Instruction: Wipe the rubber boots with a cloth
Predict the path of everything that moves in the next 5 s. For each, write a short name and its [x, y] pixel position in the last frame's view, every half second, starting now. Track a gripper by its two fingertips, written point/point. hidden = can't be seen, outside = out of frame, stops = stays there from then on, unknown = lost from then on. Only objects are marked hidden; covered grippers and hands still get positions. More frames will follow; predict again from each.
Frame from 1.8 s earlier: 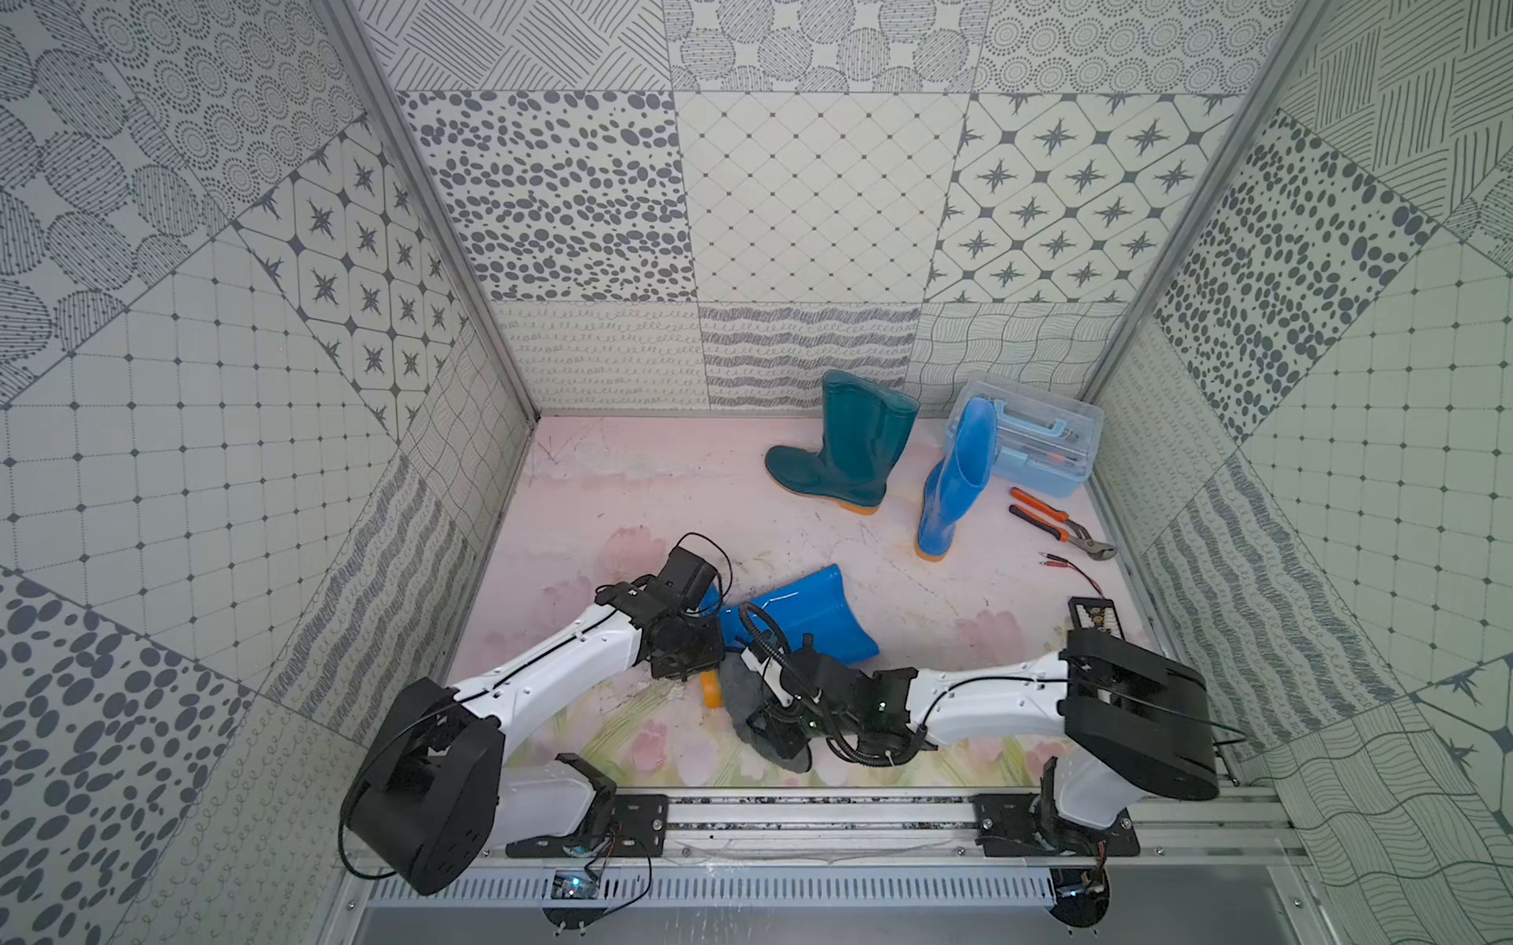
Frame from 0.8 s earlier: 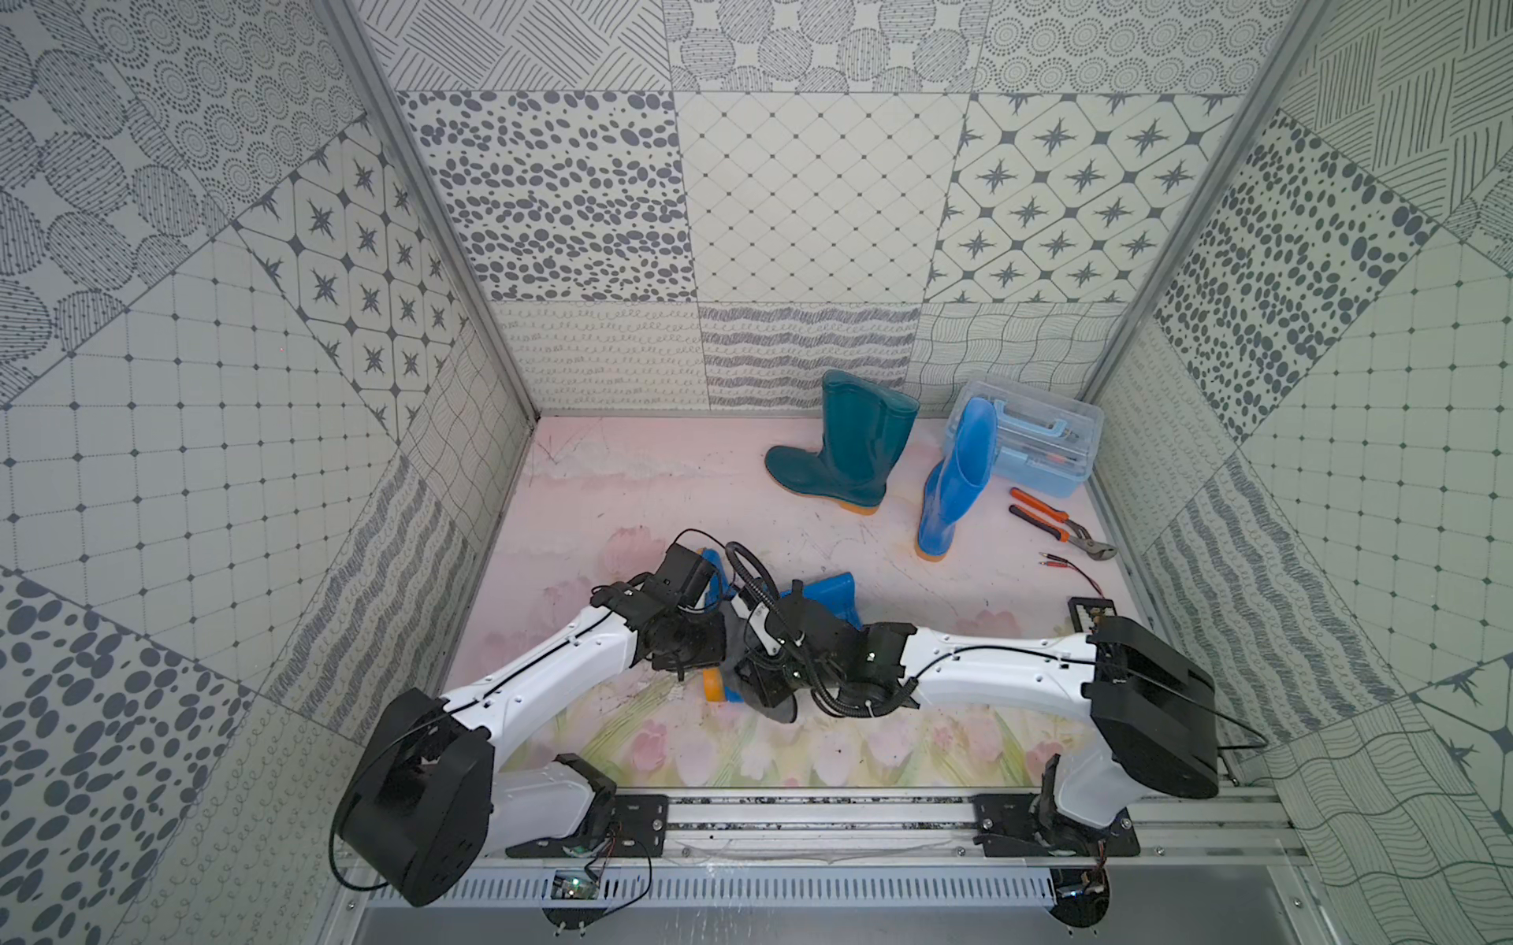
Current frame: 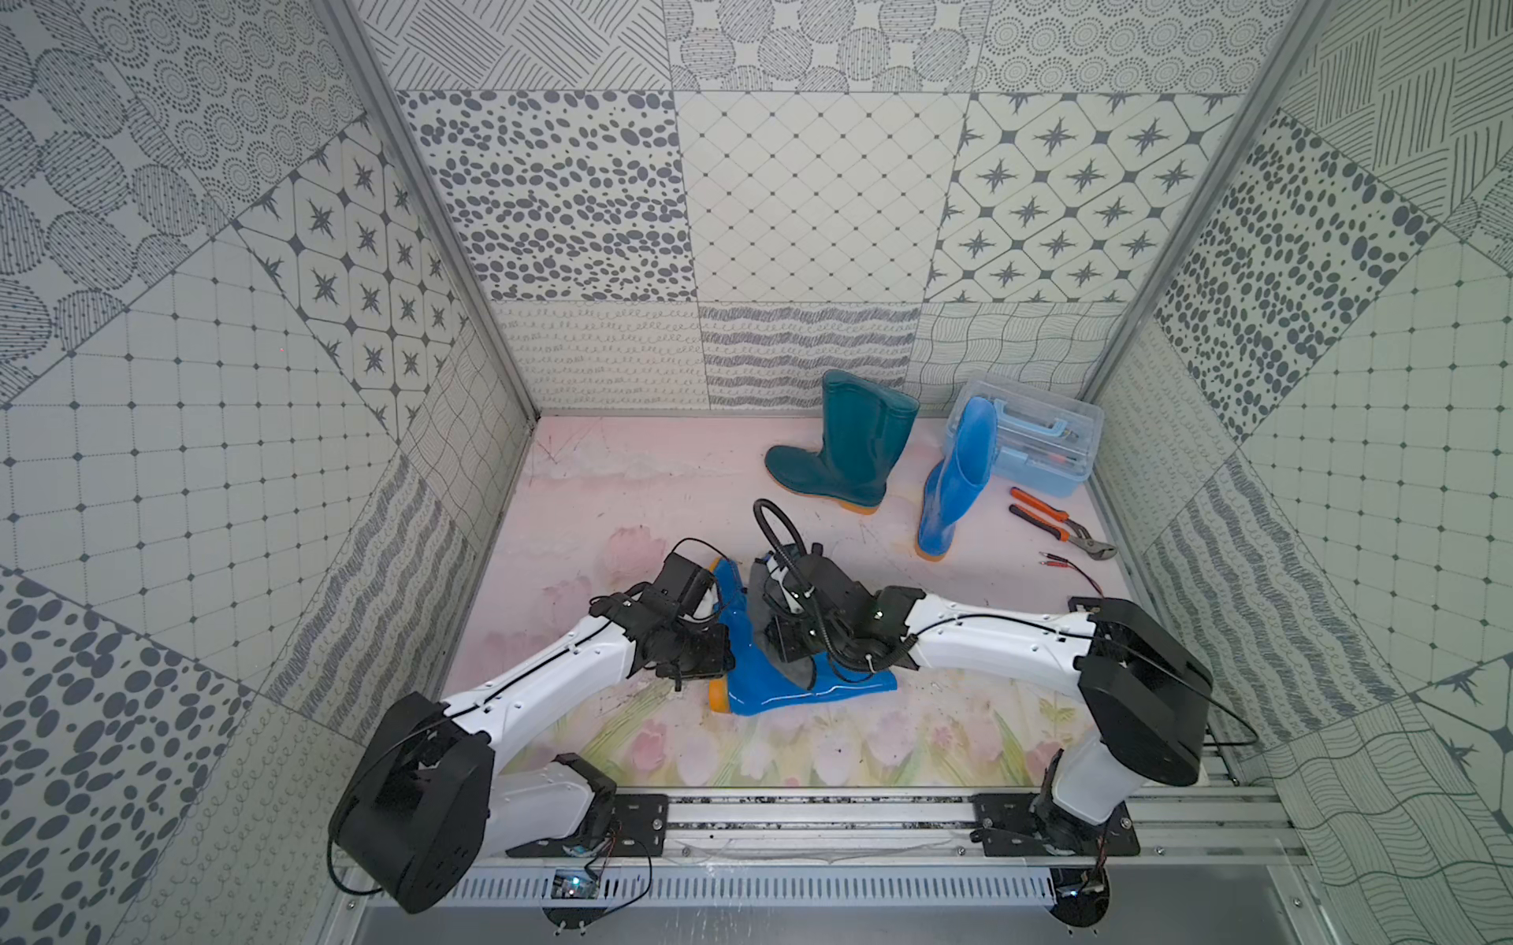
gray cloth: [778, 621] [763, 605] [840, 602] [738, 581] [755, 577] [761, 610] [806, 622] [839, 637] [768, 683] [802, 686] [920, 666]
robot's right gripper: [768, 632]/[776, 630] [772, 619]/[778, 619] [818, 615]/[825, 616] [717, 589]/[723, 589] [752, 589]/[758, 589] [751, 631]/[758, 631] [748, 654]/[755, 654] [860, 650]/[867, 651] [752, 698]/[759, 695] [791, 699]/[798, 698] [913, 673]/[920, 676]

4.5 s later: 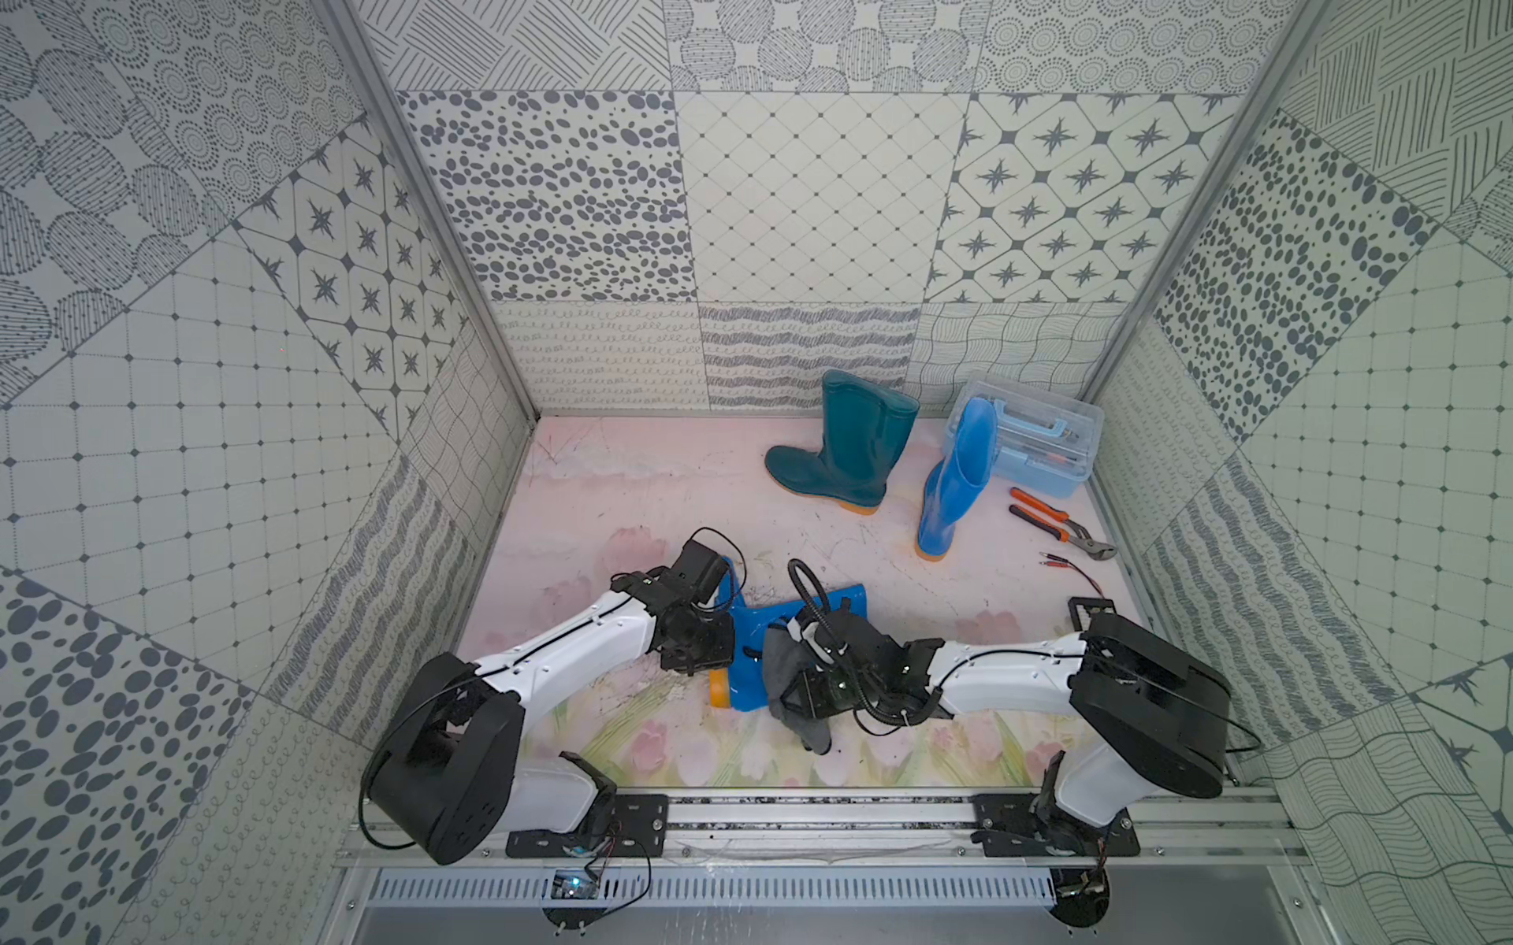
blue rubber boot: [790, 643] [792, 643] [796, 627] [799, 614] [798, 615] [793, 618] [790, 619] [782, 609] [769, 576] [765, 545] [777, 523]
gray cloth: [794, 687] [912, 668] [943, 665] [961, 667] [957, 676] stops
robot's left gripper: [716, 659]/[730, 657] [716, 659]/[730, 657] [722, 637]/[735, 636] [725, 622]/[738, 621] [722, 621]/[736, 621] [718, 629]/[731, 628] [717, 629]/[730, 629] [706, 624]/[728, 624] [699, 610]/[728, 610] [700, 612]/[724, 611] [719, 596]/[741, 594]
robot's right gripper: [785, 701]/[791, 700] [906, 672]/[913, 675] [942, 664]/[964, 676] [949, 654]/[994, 677] [955, 614]/[1003, 634] [867, 646]/[905, 651] [852, 655]/[882, 666] [863, 634]/[866, 634] [830, 547]/[832, 547] [806, 498]/[809, 498] [819, 485]/[822, 484]

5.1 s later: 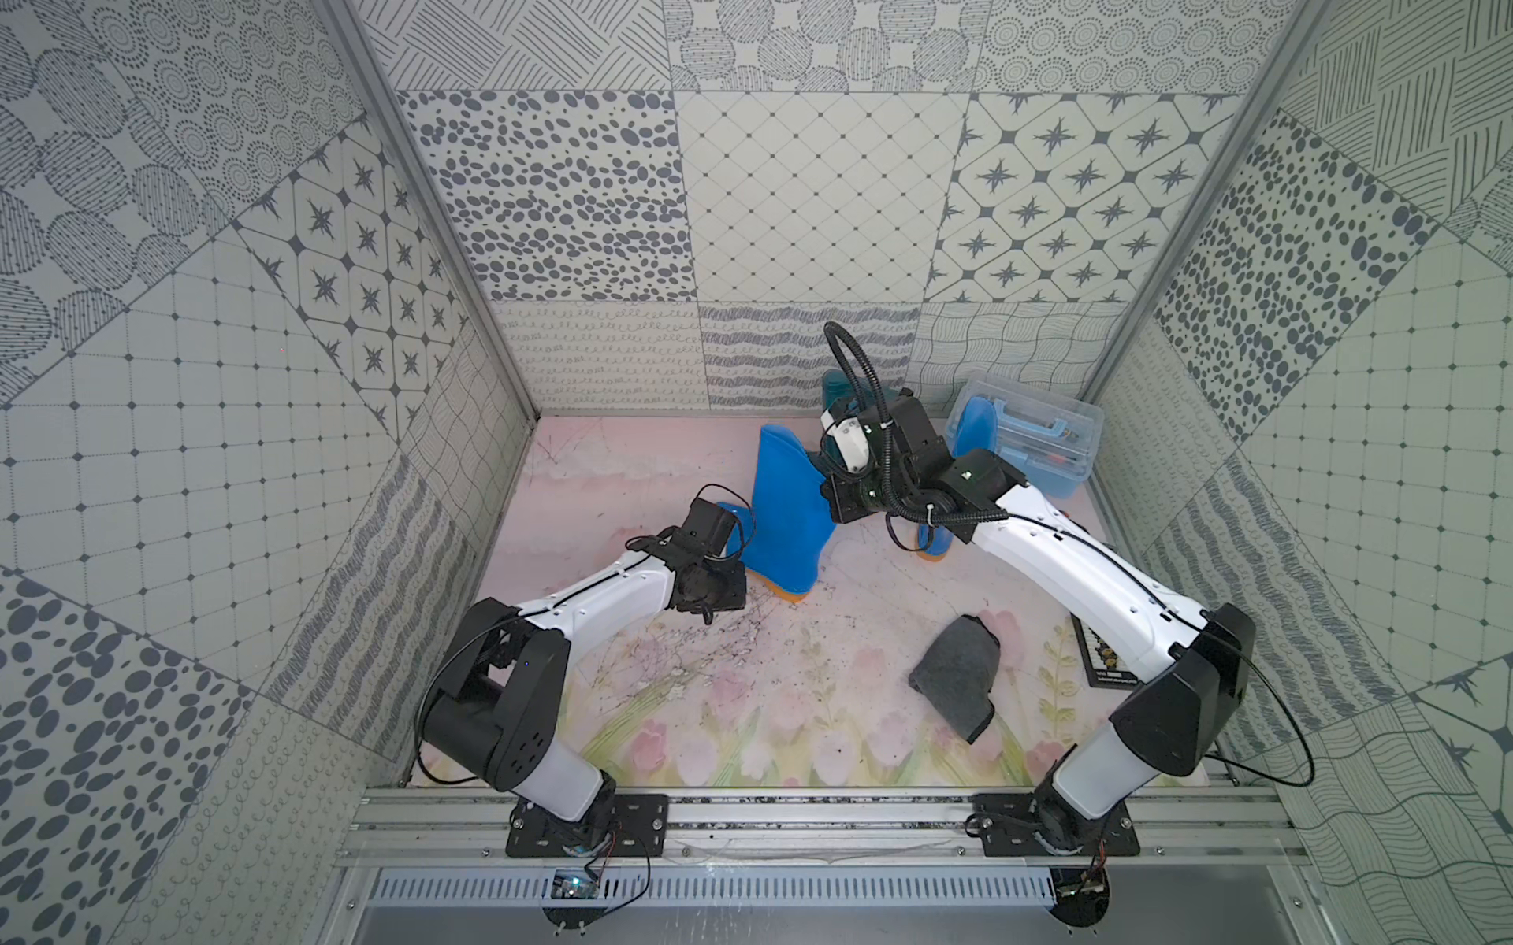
robot's left gripper: [721, 596]/[744, 594] [726, 599]/[748, 596] [723, 598]/[745, 595] [717, 595]/[739, 593] [683, 589]/[709, 585] [670, 590]/[697, 586] [664, 591]/[692, 587] [660, 592]/[689, 587] [617, 570]/[663, 561] [585, 553]/[646, 543] [576, 584]/[633, 574]
robot's right gripper: [819, 491]/[822, 490] [804, 504]/[806, 503] [789, 507]/[797, 504] [783, 507]/[795, 502] [770, 528]/[783, 522] [773, 521]/[797, 510] [780, 510]/[810, 495] [811, 488]/[848, 477] [947, 500]/[1019, 494] [1048, 546]/[1118, 568] [1028, 562]/[1089, 582]

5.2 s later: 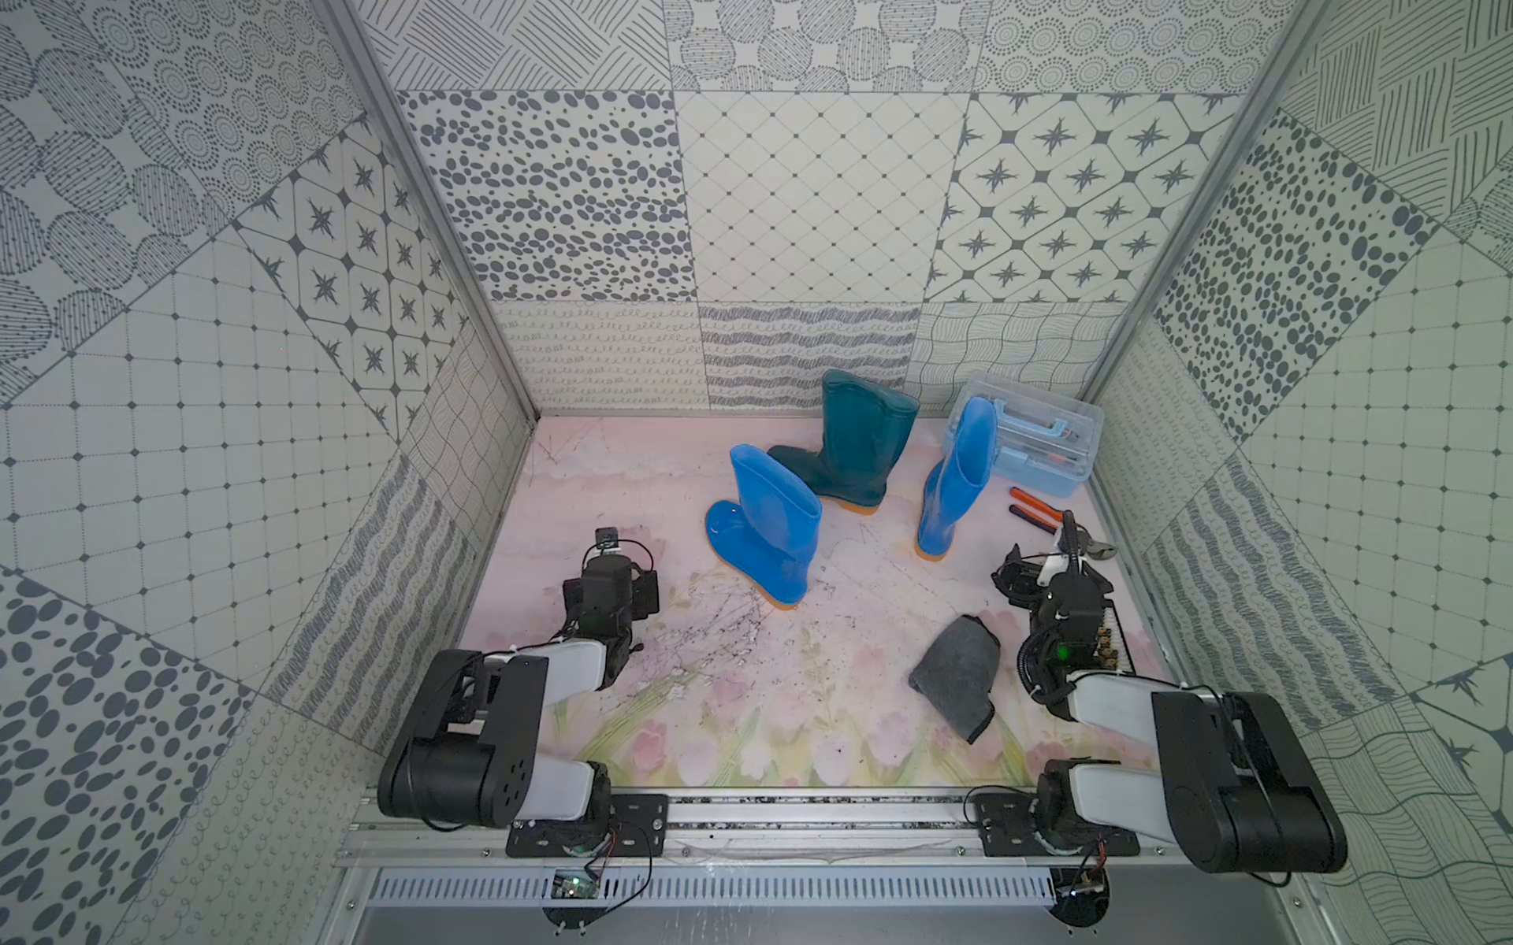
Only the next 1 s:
robot's right gripper: [1017, 547]/[1078, 562] [996, 537]/[1054, 546] [974, 533]/[1028, 538]

